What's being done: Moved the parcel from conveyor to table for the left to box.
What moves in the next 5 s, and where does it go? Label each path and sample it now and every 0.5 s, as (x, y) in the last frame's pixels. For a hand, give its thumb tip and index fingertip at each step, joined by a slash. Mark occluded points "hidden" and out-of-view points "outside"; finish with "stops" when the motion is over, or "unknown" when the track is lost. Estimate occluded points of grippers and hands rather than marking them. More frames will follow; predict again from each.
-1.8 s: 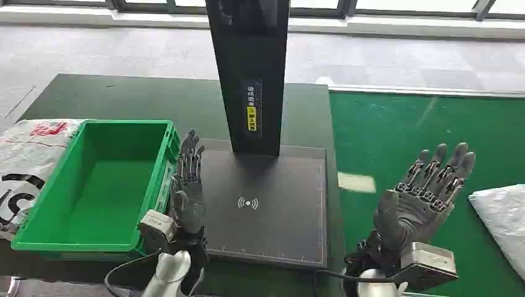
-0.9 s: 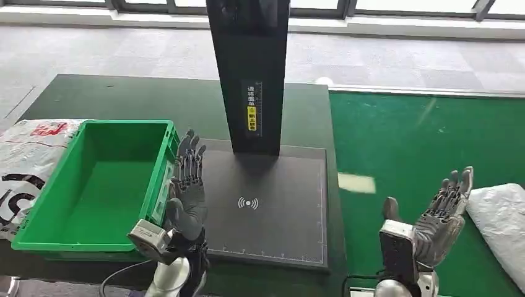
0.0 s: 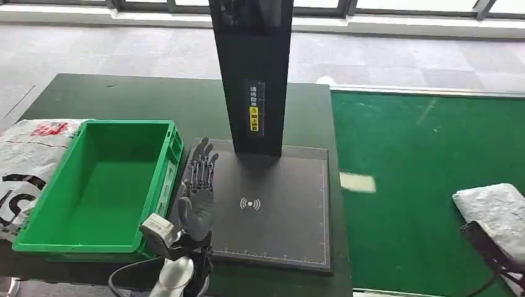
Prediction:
small grey plastic parcel: (503, 228) (499, 231) (495, 232) (473, 222) (453, 226) (443, 226) (418, 219) (416, 213) (414, 207) (421, 193) (373, 150)
left robot hand: (185, 199)/(205, 139) (190, 202)/(214, 143) (196, 205)/(220, 148) (201, 208)/(225, 152) (201, 208)/(225, 150) (201, 208)/(226, 150) (202, 209)/(226, 153) (202, 208)/(226, 153) (202, 207)/(226, 153) (202, 204)/(224, 151) (203, 200)/(225, 147)
right robot hand: (497, 240)/(524, 223) outside (505, 239)/(524, 229) (470, 239)/(489, 231) (443, 240)/(458, 230) (423, 244)/(441, 231) (404, 240)/(427, 227) (402, 238)/(427, 228) (400, 236)/(427, 229) (397, 227)/(427, 227) (357, 192)/(387, 190)

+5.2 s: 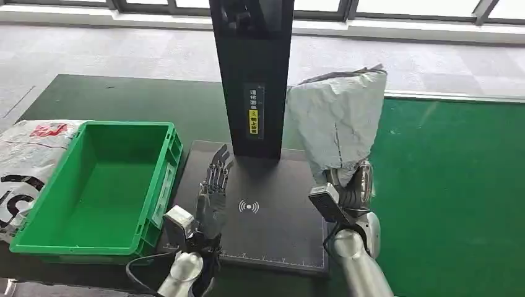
small grey plastic parcel: (338, 127) (296, 148) (255, 168) (229, 183) (226, 189) (226, 194) stops
left robot hand: (203, 198)/(226, 145) (156, 199)/(169, 134) (109, 201)/(112, 123) (98, 200)/(92, 118) (142, 194)/(128, 123) (182, 205)/(153, 121) (183, 205)/(153, 121) (183, 205)/(153, 121) (183, 205)/(153, 121) (214, 196)/(175, 138) (218, 188)/(176, 138)
right robot hand: (331, 171)/(359, 166) (298, 188)/(321, 176) (264, 204)/(284, 185) (246, 216)/(263, 188) (251, 224)/(267, 179) (250, 230)/(283, 172) (253, 228)/(285, 171) (253, 228)/(285, 171) (253, 228)/(285, 171) (303, 253)/(346, 167) (314, 261)/(359, 167)

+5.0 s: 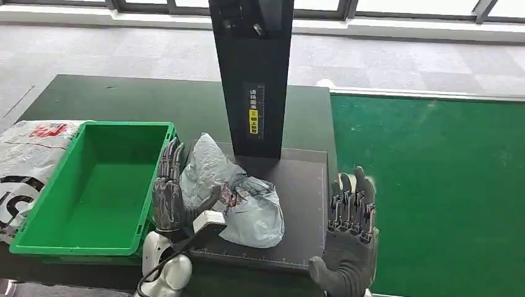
small grey plastic parcel: (230, 194) (227, 194) (226, 192) (218, 190) (210, 188) (202, 186) (201, 192) (200, 198) (204, 201) (225, 207) (220, 212)
white plastic parcel with red logo: hidden hidden hidden hidden hidden hidden hidden (524, 205) (523, 211) (522, 219) (521, 225)
left robot hand: (218, 188)/(176, 138) (236, 199)/(215, 148) (250, 208)/(268, 168) (248, 209)/(261, 176) (245, 210)/(253, 185) (243, 211)/(245, 193) (241, 216)/(245, 198) (239, 220)/(245, 204) (232, 220)/(238, 203) (205, 206)/(205, 188) (188, 202)/(186, 181)
right robot hand: (314, 261)/(359, 167) (317, 258)/(358, 163) (316, 249)/(355, 154) (315, 246)/(354, 151) (314, 243)/(352, 148) (313, 240)/(350, 145) (313, 241)/(352, 147) (313, 242)/(353, 149) (314, 243)/(354, 151) (315, 244)/(354, 154) (317, 245)/(356, 155)

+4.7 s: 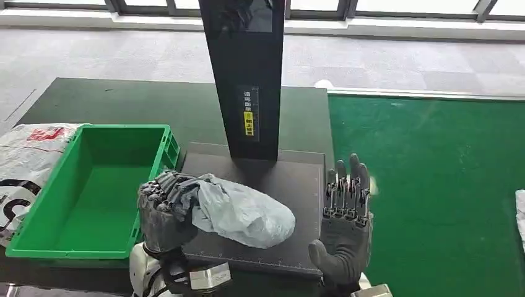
small grey plastic parcel: (233, 209) (212, 213) (191, 217) (154, 173) (113, 115) (79, 71) (66, 76) (48, 95) (75, 158) (98, 171) (107, 180)
white plastic parcel with red logo: (522, 222) (520, 228) (518, 234) (516, 238) (513, 241) (511, 243) (508, 244) (506, 244) (503, 244) (501, 244) (499, 244)
left robot hand: (194, 201)/(192, 182) (184, 203)/(182, 181) (174, 205)/(173, 179) (133, 153)/(127, 128) (84, 87)/(73, 64) (42, 35)/(26, 12) (26, 44)/(10, 20) (21, 90)/(9, 65) (63, 157)/(45, 129) (91, 165)/(72, 142) (124, 166)/(75, 129)
right robot hand: (315, 244)/(354, 155) (318, 245)/(358, 154) (320, 245)/(361, 154) (320, 246)/(359, 153) (319, 248)/(357, 153) (318, 248)/(355, 154) (319, 249)/(355, 156) (317, 255)/(350, 161) (316, 255)/(348, 161) (315, 252)/(345, 159) (313, 250)/(346, 158)

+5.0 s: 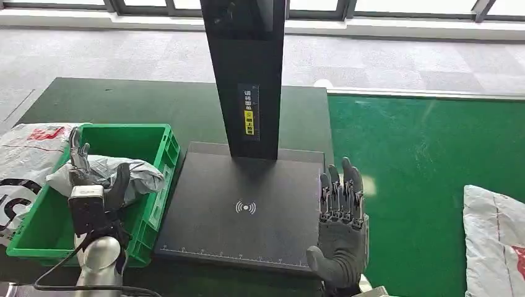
small grey plastic parcel: (107, 180) (106, 198) (106, 209) (109, 209) (110, 210) (109, 211) (106, 212) (107, 212) (109, 210) stops
white plastic parcel with red logo: (499, 244) (496, 244) (492, 244) (488, 243) (479, 242) (463, 240) (423, 228) (398, 227) (393, 207) (414, 170) (384, 168)
left robot hand: (124, 166)/(75, 129) (129, 194)/(123, 136) (143, 208)/(164, 141) (167, 203)/(192, 143) (186, 203)/(212, 149) (198, 203)/(222, 151) (204, 203)/(225, 151) (204, 204)/(225, 153) (201, 205)/(221, 154) (197, 207)/(214, 153) (198, 205)/(215, 152)
right robot hand: (313, 250)/(346, 158) (360, 234)/(410, 179) (418, 237)/(474, 207) (478, 257)/(517, 233) (491, 257)/(517, 240) (468, 253)/(499, 244) (423, 242)/(444, 232) (399, 238)/(417, 228) (395, 228)/(416, 219) (411, 213)/(440, 206) (383, 208)/(411, 200)

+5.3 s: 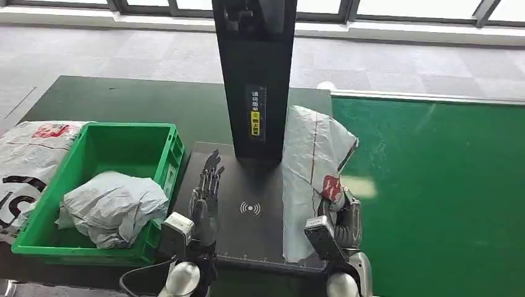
white plastic parcel with red logo: (315, 180) (266, 209) (256, 213) (268, 210) (287, 203) (288, 205) (288, 213) (281, 215) (276, 217) stops
left robot hand: (201, 203)/(217, 150) (208, 197)/(221, 150) (215, 194)/(225, 145) (221, 198)/(219, 145) (251, 219)/(226, 155) (249, 217)/(219, 155) (227, 208)/(181, 151) (228, 197)/(181, 141) (228, 197)/(181, 142) (233, 201)/(190, 145) (252, 216)/(229, 157)
right robot hand: (326, 201)/(345, 191) (281, 215)/(294, 203) (267, 225)/(291, 186) (284, 230)/(316, 182) (312, 239)/(341, 180) (316, 240)/(350, 180) (301, 226)/(344, 185) (285, 219)/(324, 181) (280, 213)/(317, 166) (280, 215)/(324, 160) (285, 226)/(349, 167)

